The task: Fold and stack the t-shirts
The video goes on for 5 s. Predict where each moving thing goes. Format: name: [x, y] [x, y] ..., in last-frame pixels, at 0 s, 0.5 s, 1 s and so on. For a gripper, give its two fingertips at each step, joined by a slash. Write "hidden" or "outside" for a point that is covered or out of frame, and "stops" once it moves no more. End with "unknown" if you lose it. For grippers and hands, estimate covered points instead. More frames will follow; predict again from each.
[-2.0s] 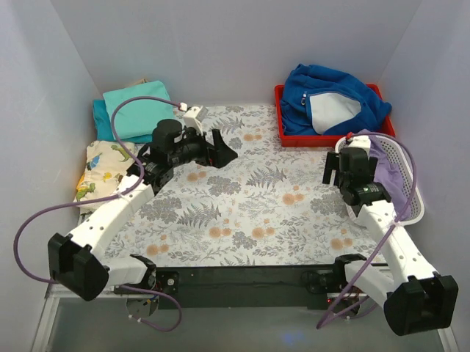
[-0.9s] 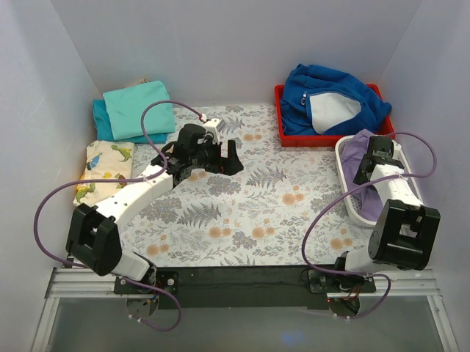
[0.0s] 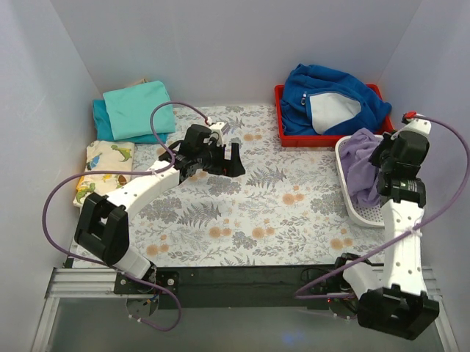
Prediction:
purple t-shirt: [366, 168] [339, 142] [285, 202] [290, 210] [290, 209] [291, 207] [291, 207] [291, 207] [298, 204] [307, 200] [311, 200]
robot's left gripper: [225, 168]/[245, 172] [227, 167]/[247, 168] [209, 150]/[231, 147] [202, 154]/[225, 150] [214, 172]/[235, 170] [233, 193]/[252, 193] [237, 200]/[256, 200] [236, 200]/[255, 200] [231, 196]/[252, 196] [237, 193]/[257, 193] [241, 196]/[260, 196]
robot's right gripper: [380, 148]/[380, 148] [354, 89]/[354, 89] [319, 134]/[319, 134] [276, 165]/[276, 165] [318, 154]/[319, 154] [307, 158]/[321, 157] [294, 186]/[307, 184] [295, 186]/[295, 186] [311, 144]/[311, 144] [355, 129]/[355, 129] [336, 130]/[354, 130]

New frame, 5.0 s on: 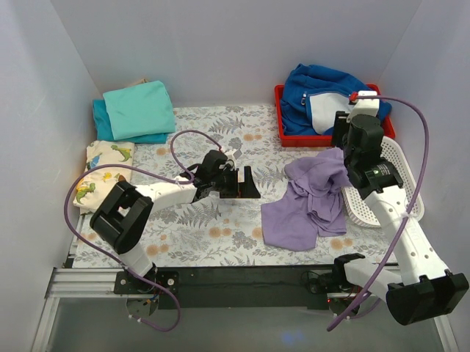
purple t-shirt: [311, 200] [311, 200] [311, 200] [310, 198] [303, 185] [267, 168] [258, 184] [264, 187] stops
robot's left gripper: [242, 196]/[261, 196] [240, 196]/[259, 195] [235, 195]/[255, 194] [232, 192]/[253, 193] [222, 188]/[243, 186] [210, 178]/[232, 174] [203, 176]/[226, 171] [208, 176]/[230, 170] [173, 175]/[195, 162] stops
robot's right gripper: [340, 127]/[358, 128] [294, 155]/[308, 151] [281, 177]/[293, 168] [298, 166]/[299, 166] [291, 126]/[291, 126] [251, 94]/[251, 94] [304, 135]/[304, 135] [286, 160]/[297, 156] [254, 202]/[261, 194] [253, 201]/[257, 192] [250, 199]/[254, 188]

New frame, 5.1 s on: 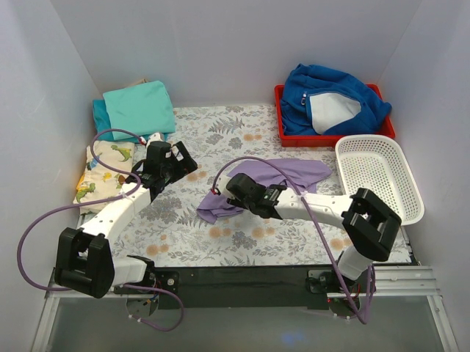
purple t-shirt: [264, 187] [264, 187] [264, 187] [264, 187] [264, 187] [264, 187] [264, 187] [264, 187] [264, 187] [255, 179] [241, 166]
robot's right gripper: [249, 198]/[253, 188] [246, 204]/[250, 194] [251, 209]/[254, 199] [255, 196]/[255, 196] [251, 200]/[254, 193] [256, 193]/[256, 193] [255, 157]/[255, 157] [253, 188]/[259, 179] [253, 196]/[258, 188] [260, 185]/[260, 185] [250, 133]/[250, 133]

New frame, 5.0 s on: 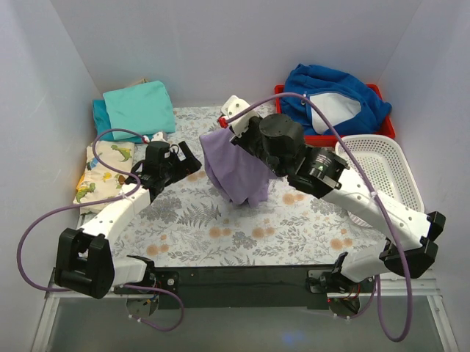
purple t-shirt: [241, 166] [229, 177] [258, 191] [261, 192] [261, 192] [261, 192] [261, 192] [264, 188] [266, 187] [268, 185] [266, 182]
robot's left gripper: [179, 174]/[200, 163] [172, 161]/[195, 150] [181, 171]/[203, 162] [186, 174]/[207, 165] [190, 176]/[210, 167] [190, 178]/[211, 169] [190, 180]/[210, 171] [195, 180]/[214, 172] [216, 190]/[238, 186] [187, 192]/[212, 186] [182, 206]/[206, 199]
robot's right gripper: [240, 123]/[240, 123] [255, 109]/[255, 109] [291, 153]/[301, 147] [293, 164]/[305, 160] [286, 190]/[297, 188] [277, 190]/[287, 189] [277, 183]/[277, 183] [296, 137]/[296, 137] [310, 130]/[310, 130] [315, 123]/[315, 123] [313, 124]/[313, 124]

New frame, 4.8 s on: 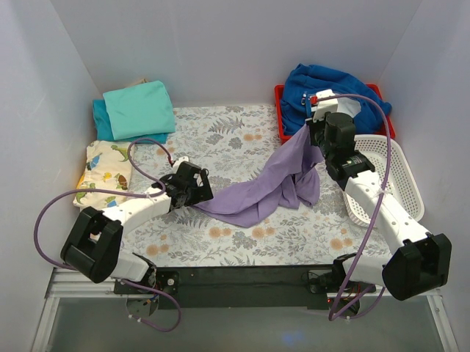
purple t-shirt: [268, 185] [265, 180] [261, 174] [254, 168] [224, 196] [231, 229] [237, 226] [239, 217] [239, 212] [239, 214] [239, 218]
robot's left gripper: [185, 201]/[209, 194] [186, 204]/[204, 199] [196, 205]/[197, 205] [179, 144]/[181, 143] [109, 127]/[110, 127] [76, 140]/[78, 140] [163, 160]/[164, 160] [156, 165]/[158, 164] [151, 157]/[152, 157] [156, 164]/[158, 164] [151, 175]/[153, 174]
robot's right gripper: [314, 123]/[314, 123] [313, 124]/[313, 124] [314, 125]/[314, 125] [325, 119]/[325, 119] [352, 135]/[352, 135] [355, 146]/[355, 146] [297, 155]/[297, 155] [304, 147]/[304, 147] [317, 140]/[317, 140] [312, 145]/[312, 145] [318, 154]/[318, 154]

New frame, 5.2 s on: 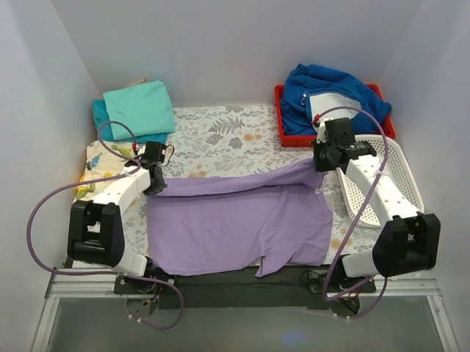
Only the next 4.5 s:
purple t-shirt: [239, 220] [239, 221] [239, 222] [239, 222] [239, 223] [239, 223] [239, 222] [237, 204] [235, 197] [235, 197]
robot's left gripper: [152, 192]/[153, 192] [144, 201]/[164, 194] [168, 170]/[188, 162] [186, 180]/[204, 172] [181, 194]/[200, 185] [173, 191]/[194, 183] [175, 195]/[195, 187] [174, 179]/[195, 172] [174, 171]/[194, 166] [184, 179]/[204, 172]
robot's right gripper: [316, 167]/[316, 167] [317, 177]/[319, 177] [315, 168]/[317, 167] [304, 183]/[307, 182] [308, 201]/[309, 201] [307, 182]/[309, 182] [305, 193]/[307, 193] [298, 170]/[300, 170] [297, 167]/[300, 167] [308, 198]/[311, 198]

